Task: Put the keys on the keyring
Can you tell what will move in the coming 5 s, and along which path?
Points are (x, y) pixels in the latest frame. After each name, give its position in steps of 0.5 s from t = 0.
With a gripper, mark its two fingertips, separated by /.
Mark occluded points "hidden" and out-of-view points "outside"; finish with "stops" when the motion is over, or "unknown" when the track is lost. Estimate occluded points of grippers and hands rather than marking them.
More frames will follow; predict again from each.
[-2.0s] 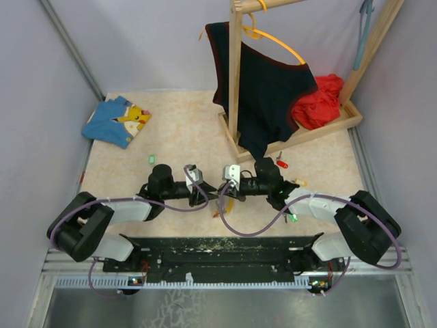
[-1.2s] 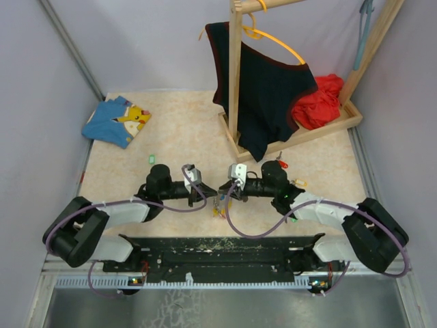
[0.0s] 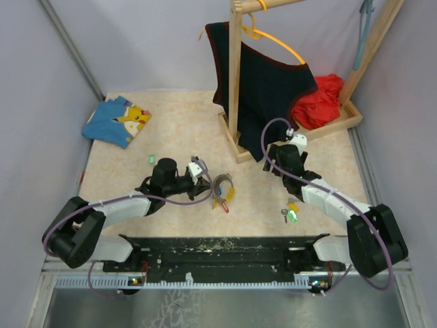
robot's right gripper: (268, 161)/(288, 165) (273, 154)/(283, 157) (276, 157)/(281, 159) (279, 159)/(279, 159) (258, 181)/(258, 181) (251, 198)/(253, 197) stops

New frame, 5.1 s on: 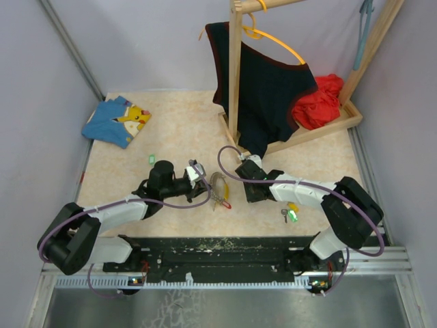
robot's right gripper: (252, 197)/(253, 197) (247, 185)/(247, 185) (236, 183)/(236, 182) (226, 187)/(226, 187) (222, 188)/(222, 187) (220, 187)/(220, 186) (220, 190)/(220, 190) stops

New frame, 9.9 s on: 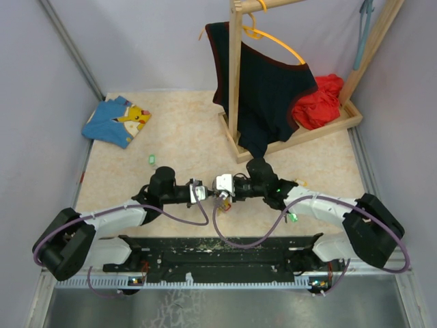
robot's left gripper: (215, 194)/(215, 194) (214, 193)/(214, 193) (215, 192)/(215, 192) (215, 193)/(215, 193) (215, 194)/(215, 194) (215, 194)/(215, 194) (215, 191)/(215, 191) (214, 188)/(214, 188) stops
robot's right gripper: (218, 193)/(218, 192) (216, 192)/(216, 191) (223, 191)/(223, 187) (221, 195)/(221, 191) (221, 193)/(221, 192) (219, 192)/(219, 191) (219, 190)/(219, 190) (220, 189)/(220, 189) (222, 195)/(223, 187) (218, 190)/(220, 181) (218, 193)/(220, 185)

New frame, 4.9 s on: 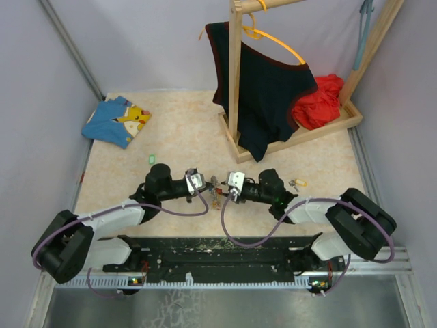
robot's left gripper: (213, 185)/(213, 185) (213, 186)/(213, 186) (213, 185)/(214, 186) (215, 187)/(216, 192) (212, 188)/(214, 193) (216, 190)/(218, 193) (218, 190)/(219, 193) (219, 189)/(219, 189) (218, 189)/(218, 189) (217, 191)/(217, 191) (218, 191)/(220, 196)
robot's right gripper: (219, 192)/(221, 183) (217, 192)/(218, 187) (221, 183)/(222, 183) (221, 185)/(221, 184) (220, 185)/(220, 185) (220, 185)/(220, 184) (219, 186)/(219, 185) (219, 188)/(219, 187) (225, 184)/(226, 183) (225, 187)/(225, 186) (220, 187)/(220, 187)

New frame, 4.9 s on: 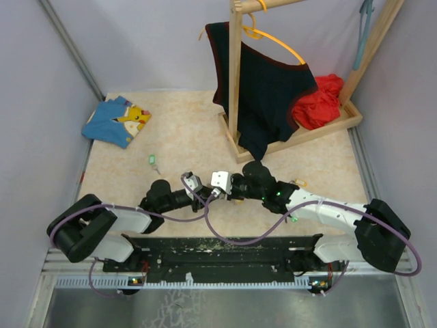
robot's right gripper: (221, 186)/(221, 186) (218, 188)/(218, 187) (221, 186)/(221, 185) (225, 190)/(225, 190) (224, 189)/(224, 189) (221, 191)/(221, 190) (221, 191)/(221, 190) (221, 191)/(221, 191) (222, 191)/(222, 191) (228, 188)/(229, 187) (228, 193)/(228, 192)

